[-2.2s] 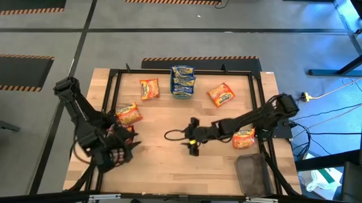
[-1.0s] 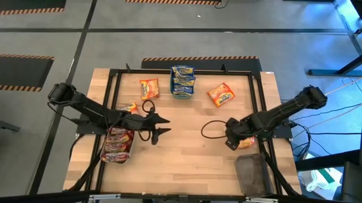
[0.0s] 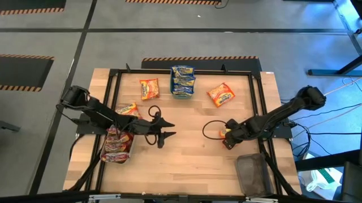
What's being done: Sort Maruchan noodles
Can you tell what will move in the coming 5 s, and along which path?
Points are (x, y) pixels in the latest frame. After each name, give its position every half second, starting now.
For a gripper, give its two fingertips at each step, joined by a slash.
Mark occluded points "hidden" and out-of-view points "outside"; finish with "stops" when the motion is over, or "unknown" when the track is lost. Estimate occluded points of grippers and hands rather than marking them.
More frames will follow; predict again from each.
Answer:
orange Maruchan noodle packet: (230, 138) (218, 139) (208, 138) (200, 140) (200, 140) (200, 140) (199, 141) (198, 142) (199, 144) (200, 148) (200, 149)
robot's left gripper: (175, 126)/(176, 133) (176, 123)/(178, 129) (176, 123)/(178, 129) (178, 123)/(179, 129) (183, 126)/(185, 133) (185, 124)/(188, 130) (188, 125)/(189, 132) (187, 128)/(189, 134) (195, 136)/(197, 141) (198, 144)/(200, 149) (198, 146)/(198, 148)
robot's right gripper: (227, 141)/(233, 135) (214, 142)/(219, 135) (204, 142)/(207, 135) (205, 140)/(208, 132) (206, 140)/(210, 133) (203, 150)/(203, 141) (201, 155)/(201, 146) (201, 156)/(200, 147) (202, 159)/(201, 149) stops

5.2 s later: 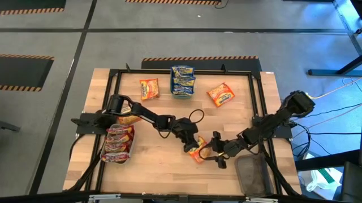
orange Maruchan noodle packet: (200, 149) (199, 151) (199, 149) (201, 147) (201, 145) (201, 143) (200, 141) (199, 139) (198, 139) (196, 136) (195, 133)
robot's left gripper: (198, 147)/(198, 147) (198, 151)/(198, 151) (200, 145)/(200, 146) (201, 143)/(201, 144) (203, 140)/(202, 144) (193, 136)/(193, 142) (188, 132)/(187, 138) (187, 126)/(189, 136) (187, 131)/(187, 142) (188, 130)/(188, 141) (192, 130)/(192, 141)
robot's right gripper: (205, 158)/(204, 148) (208, 148)/(209, 140) (204, 146)/(207, 138) (200, 150)/(202, 142) (201, 147)/(201, 145) (202, 146)/(203, 144) (200, 142)/(201, 139) (197, 140)/(198, 137) (197, 138)/(197, 136) (195, 135)/(195, 133) (191, 133)/(191, 130)

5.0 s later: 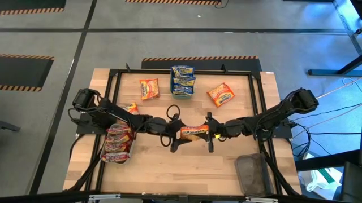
orange Maruchan noodle packet: (195, 133) (194, 132) (194, 133) (193, 133) (192, 134) (192, 134) (195, 137) (213, 144) (230, 151) (245, 158) (251, 158)
robot's left gripper: (192, 130)/(192, 141) (193, 131)/(193, 137) (192, 133)/(192, 137) (191, 134)/(191, 138) (191, 134)/(191, 138) (190, 135)/(190, 139) (186, 134)/(185, 141) stops
robot's right gripper: (191, 133)/(191, 130) (191, 133)/(191, 129) (194, 138)/(193, 127) (197, 135)/(198, 121) (190, 141)/(190, 129) (188, 139)/(189, 134) (192, 138)/(192, 136) (210, 143)/(210, 141) (236, 156)/(236, 154) (252, 164)/(252, 161) (248, 160)/(249, 156)

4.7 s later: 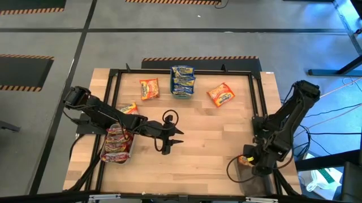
orange Maruchan noodle packet: (221, 95) (221, 95) (221, 95) (221, 95) (221, 95) (221, 95) (217, 100) (208, 111) (199, 123) stops
robot's left gripper: (184, 134)/(183, 141) (184, 134)/(184, 141) (184, 134)/(184, 141) (184, 134)/(184, 141) (181, 135)/(181, 142) (176, 136)/(176, 143) (177, 136)/(177, 143) (177, 136)/(177, 143) (177, 135)/(177, 142) (184, 130)/(184, 136) (186, 124)/(188, 130)
robot's right gripper: (250, 163)/(251, 160) (248, 159)/(249, 154) (252, 159)/(253, 152) (251, 153)/(252, 147) (232, 130)/(236, 124) (218, 96)/(222, 93) (222, 91)/(224, 90) (216, 98)/(216, 97) (197, 126)/(197, 125) (203, 135)/(204, 134) (207, 136)/(211, 131)

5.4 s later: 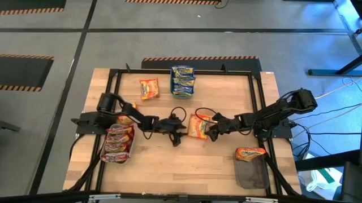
orange Maruchan noodle packet: (199, 126) (198, 127) (197, 127) (196, 127) (196, 127) (196, 127) (195, 128) (192, 131) (196, 131) (199, 132) (206, 133)
robot's left gripper: (187, 129)/(188, 134) (187, 135)/(187, 141) (189, 126)/(190, 132) (188, 128)/(188, 134) (188, 128)/(188, 134) (188, 128)/(189, 134) (186, 130)/(187, 136) (178, 132)/(179, 138) stops
robot's right gripper: (204, 133)/(209, 128) (201, 133)/(206, 129) (200, 132)/(205, 127) (200, 131)/(204, 127) (195, 132)/(200, 128) (194, 131)/(197, 128) (195, 130)/(196, 129) (194, 133)/(195, 131) (197, 132)/(198, 131) (201, 132)/(201, 131) (208, 134)/(208, 133)

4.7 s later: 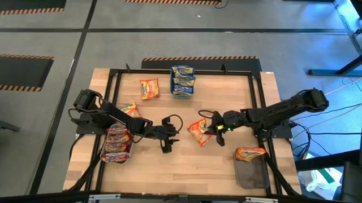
orange Maruchan noodle packet: (250, 154) (250, 154) (250, 154) (250, 154) (250, 154) (252, 152) (252, 149) (252, 147) stops
orange Maruchan noodle packet: (201, 132) (209, 134) (224, 147) (242, 162) (255, 164) (252, 159) (252, 157) (252, 155) (252, 153) stops
gray translucent plastic bin: (252, 170) (252, 170) (252, 170) (252, 170) (252, 170) (253, 168) (253, 165) (252, 163) stops
robot's right gripper: (203, 133)/(203, 133) (212, 135)/(212, 135) (228, 149)/(227, 148) (245, 163)/(244, 163) (255, 163)/(255, 163) (254, 160)/(254, 159) (258, 156)/(258, 156) (252, 157)/(252, 156) (253, 155)/(253, 154) (257, 156)/(255, 148) (227, 156)/(228, 147)

